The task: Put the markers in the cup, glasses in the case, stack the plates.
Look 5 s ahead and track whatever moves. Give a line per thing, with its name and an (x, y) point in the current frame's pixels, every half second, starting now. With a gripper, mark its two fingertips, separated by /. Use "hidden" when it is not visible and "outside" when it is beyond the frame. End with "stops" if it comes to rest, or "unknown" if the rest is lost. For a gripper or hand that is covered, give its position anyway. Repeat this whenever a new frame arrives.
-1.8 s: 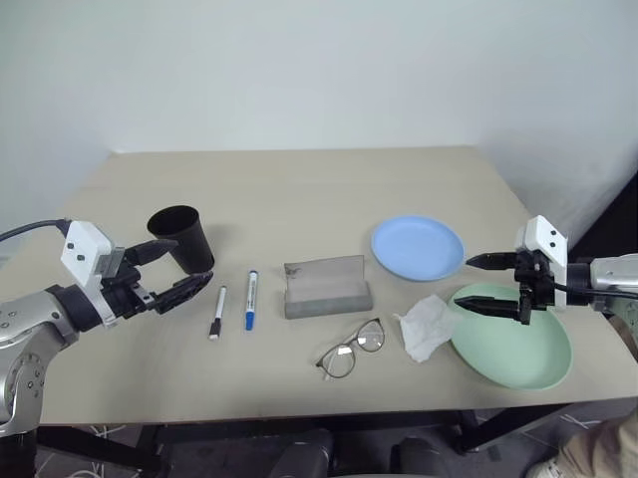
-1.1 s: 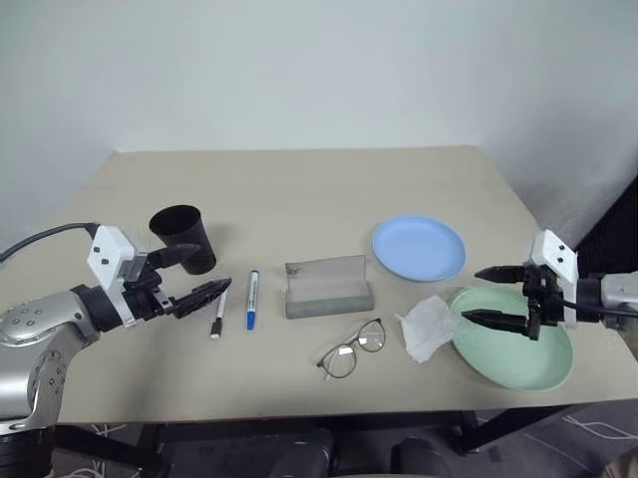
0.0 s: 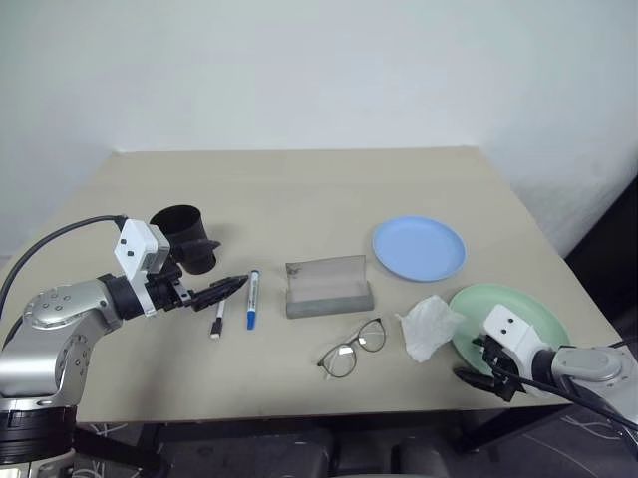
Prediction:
green plate: (510, 336) (509, 311) (531, 279) (503, 236) (442, 225) (421, 234) (417, 244) stops
left gripper: (220, 243)/(248, 277) (220, 245)/(249, 278) (220, 246)/(249, 278) (219, 246)/(249, 278) (216, 246)/(246, 278) (209, 246)/(241, 277) stops
right gripper: (473, 341)/(453, 370) (477, 326)/(470, 335) (494, 293)/(488, 300) (473, 254)/(468, 261) (429, 244)/(425, 251) (413, 253)/(409, 260) (409, 260)/(404, 270) (429, 267)/(419, 292) (449, 286)/(434, 315) (454, 306)/(437, 334) (448, 317)/(438, 331)

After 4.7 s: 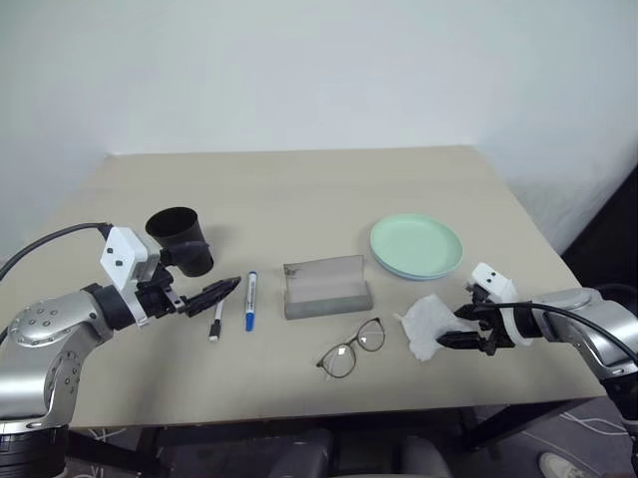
white tissue: (432, 327) (426, 327) (406, 265) (426, 239) (424, 246) stops
round eyeglasses: (352, 349) (352, 349) (352, 349) (352, 349) (352, 349) (352, 349) (352, 349) (355, 350) (358, 351) (360, 352) (352, 331)
left gripper: (209, 245)/(241, 278) (209, 245)/(241, 278) (209, 244)/(241, 277) (209, 245)/(241, 278) (204, 245)/(238, 278) (241, 248)/(267, 285) (318, 285)/(335, 321) (334, 308)/(346, 332) (349, 330)/(356, 344) (362, 349)/(365, 354) (355, 328)/(357, 333)
right gripper: (454, 313)/(436, 340) (445, 320)/(440, 326) (428, 260)/(423, 264) (438, 237)/(437, 241) (446, 214)/(422, 244) (453, 206)/(442, 241) (441, 216)/(432, 256) (440, 221)/(431, 260) (440, 225)/(430, 264) stops

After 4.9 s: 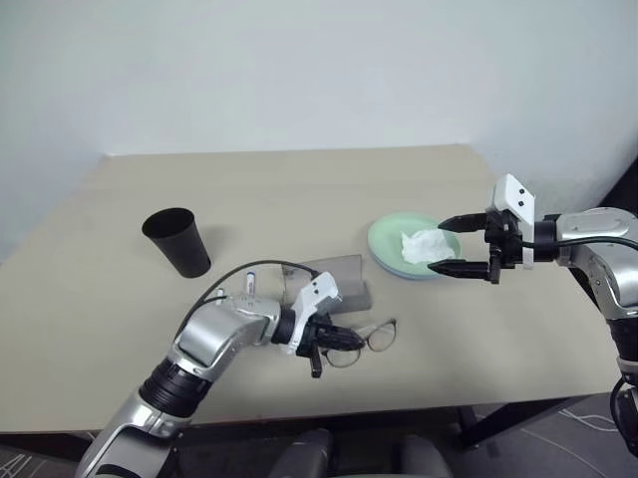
round eyeglasses: (359, 342) (327, 287) (322, 281) (324, 296) (320, 323) (321, 325) (321, 325) (321, 325) (321, 325) hidden hidden
gray glasses case: (327, 287) (327, 287) (327, 287) (326, 290) (323, 316) (323, 316) (323, 320) (324, 323) (325, 329) stops
left gripper: (362, 340)/(364, 345) (329, 284)/(331, 289) (324, 280)/(326, 284) (324, 293)/(325, 298) (318, 318)/(319, 323) (327, 300)/(325, 329) (321, 299)/(320, 318) (315, 298)/(316, 308) (306, 303)/(307, 307) (284, 287)/(285, 291) (246, 277)/(247, 280)
right gripper: (438, 226)/(427, 266) (433, 226)/(422, 266) (432, 225)/(420, 264) (431, 224)/(419, 263) (431, 224)/(419, 263) (432, 226)/(420, 266) (430, 229)/(419, 269) (429, 231)/(419, 272) (427, 233)/(418, 274) stops

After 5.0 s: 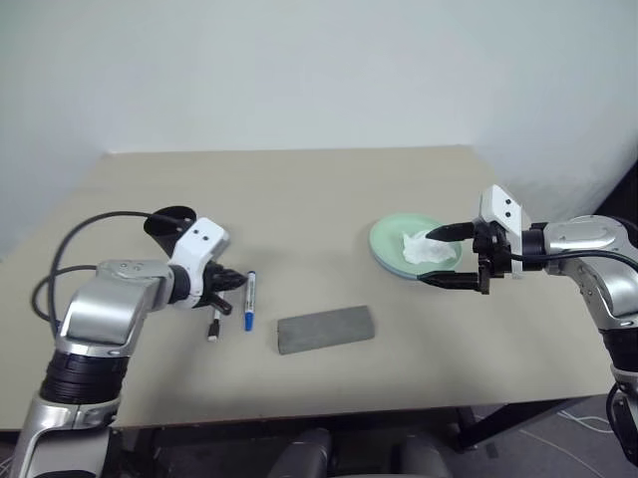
black-capped marker: (217, 313) (217, 313) (217, 313) (217, 313) (223, 313) (216, 304) (225, 243) (191, 161) (171, 167) (173, 184) (175, 189)
left gripper: (246, 277)/(247, 280) (211, 288)/(237, 300) (198, 300)/(233, 313) (206, 304)/(244, 315) (221, 308)/(233, 311) (216, 299)/(222, 301) (224, 239)/(231, 242) (188, 160)/(196, 161) (168, 166)/(175, 166) (170, 182)/(177, 182) (172, 186)/(180, 186)
right gripper: (425, 236)/(417, 277) (417, 234)/(410, 275) (410, 233)/(405, 274) (408, 231)/(403, 272) stops

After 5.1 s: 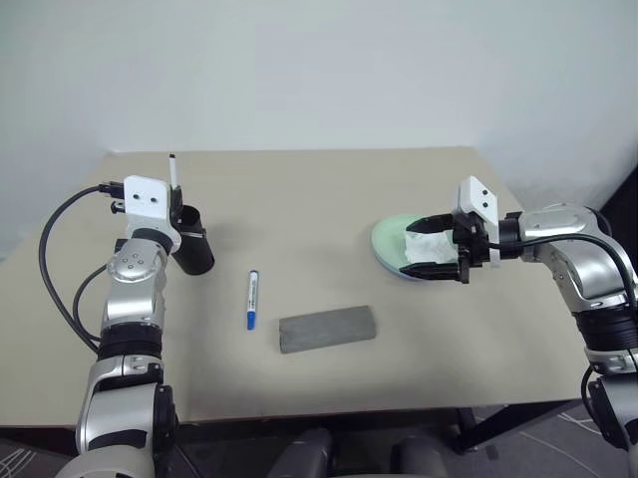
black-capped marker: (175, 189) (175, 196) hidden hidden (182, 242) stops
blue-capped marker: (251, 301) (251, 301) (251, 301) (251, 301) (251, 301) (251, 301) (246, 301) (247, 300) (259, 281) (252, 231) (201, 180)
left gripper: (172, 186)/(180, 186) (169, 187)/(182, 189) (149, 189)/(195, 192) (195, 174)/(239, 182) (220, 248)/(263, 254) (225, 284)/(267, 287) (219, 290)/(259, 292) (228, 290)/(257, 291) (256, 266)/(265, 268) (251, 210)/(261, 212) (198, 158)/(208, 160)

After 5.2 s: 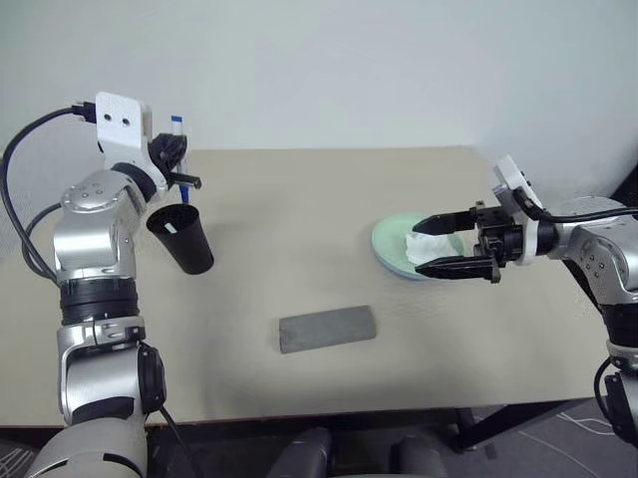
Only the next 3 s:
blue-capped marker: (180, 159) (173, 169) (169, 179) (173, 193) (175, 203) hidden hidden
left gripper: (176, 137)/(186, 139) (167, 146)/(177, 147) (161, 155)/(171, 156) (165, 170)/(175, 171) (167, 180)/(177, 181) (158, 181)/(182, 185) (144, 177)/(191, 185)

